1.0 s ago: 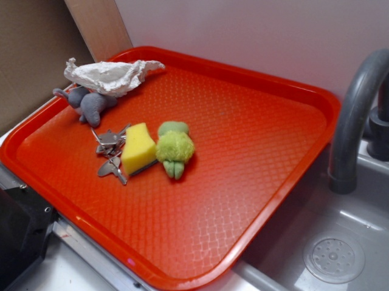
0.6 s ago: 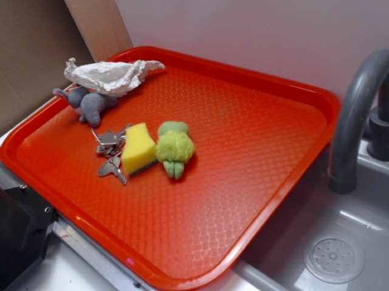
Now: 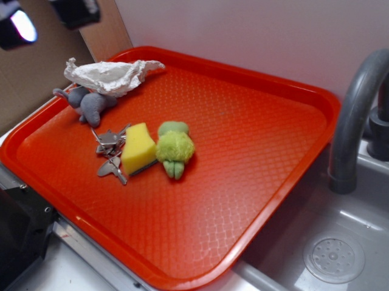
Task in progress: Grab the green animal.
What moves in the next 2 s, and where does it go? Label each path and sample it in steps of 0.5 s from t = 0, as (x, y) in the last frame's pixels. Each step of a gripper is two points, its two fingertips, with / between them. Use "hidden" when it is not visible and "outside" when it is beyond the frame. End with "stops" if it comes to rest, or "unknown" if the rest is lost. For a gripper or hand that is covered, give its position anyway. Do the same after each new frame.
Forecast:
green plush animal: (174, 149) (174, 149) (178, 149) (186, 151) (134, 114)
yellow sponge: (139, 150) (139, 150) (140, 149) (142, 149) (99, 169)
black robot gripper: (23, 44)/(78, 27) (109, 101)/(169, 84) (149, 140)/(202, 134) (164, 148)/(208, 145) (115, 112)/(158, 112)

